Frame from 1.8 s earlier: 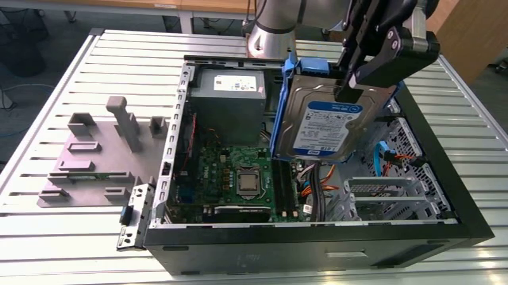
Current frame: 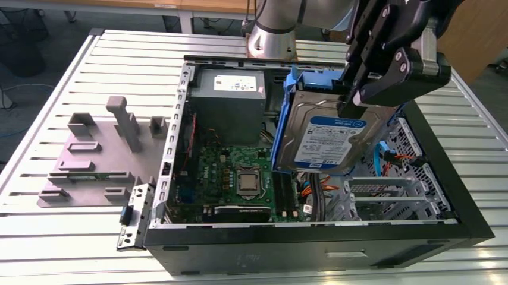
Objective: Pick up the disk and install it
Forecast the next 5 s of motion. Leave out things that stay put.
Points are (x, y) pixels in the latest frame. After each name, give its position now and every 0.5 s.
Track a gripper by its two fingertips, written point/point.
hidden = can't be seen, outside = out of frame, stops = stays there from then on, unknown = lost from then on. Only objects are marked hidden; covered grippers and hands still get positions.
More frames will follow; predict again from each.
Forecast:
hard drive in blue caddy: (333, 124) (334, 125) (335, 125) (342, 125) (350, 125) (359, 125) (369, 126) (376, 126) (381, 127) stops
black two-finger gripper: (341, 97)/(348, 116) (342, 97)/(350, 116) (343, 97)/(352, 116) (351, 97)/(360, 116) (360, 98)/(369, 117) (370, 98)/(379, 117) (381, 99)/(391, 118) (388, 99)/(399, 118) (394, 100)/(404, 119) stops

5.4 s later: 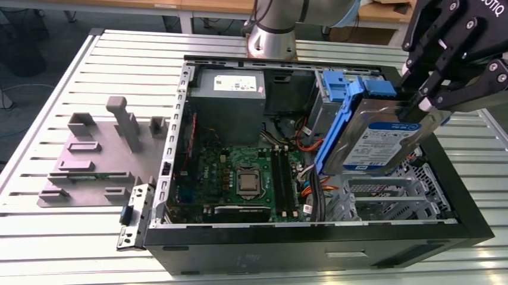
hard drive in blue caddy: (385, 127) (389, 129) (396, 130) (405, 131) (410, 133) (413, 136) (414, 139) (416, 140) (418, 141) stops
black two-finger gripper: (397, 102)/(408, 121) (402, 103)/(413, 122) (410, 104)/(422, 123) (420, 105)/(432, 124) (426, 108)/(437, 127) (429, 111)/(441, 130) (430, 114)/(443, 134) (432, 116)/(445, 135) (434, 117)/(448, 137) (437, 119)/(450, 139) (438, 119)/(452, 139)

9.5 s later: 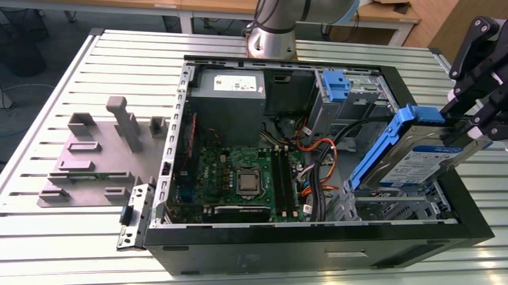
black two-finger gripper: (440, 125)/(453, 146) (439, 126)/(453, 146) (439, 126)/(452, 147) (439, 127)/(452, 147) (438, 127)/(452, 148) (437, 129)/(451, 149) (436, 130)/(449, 151) (434, 131)/(448, 152) stops

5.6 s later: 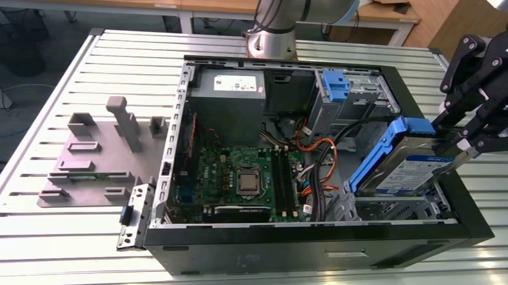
hard drive in blue caddy: (418, 156) (415, 159) (413, 162) (409, 166) (405, 169) (402, 173) (400, 175) (397, 177) (389, 184) (382, 192) (380, 196)
black two-finger gripper: (430, 135)/(444, 155) (427, 138)/(440, 158) (424, 142)/(437, 162) (419, 146)/(431, 165) (414, 150)/(426, 169) (410, 154)/(421, 172) (407, 157)/(418, 175) (404, 160)/(415, 177) (401, 159)/(414, 179) stops

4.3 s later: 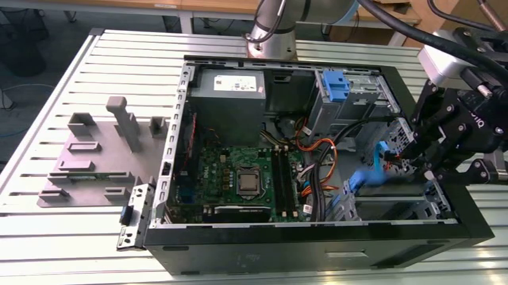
black two-finger gripper: (400, 157)/(414, 180) (399, 156)/(413, 180) (397, 156)/(412, 181) (395, 157)/(409, 181) (392, 157)/(406, 181) (389, 158)/(403, 181) (387, 158)/(401, 181) stops

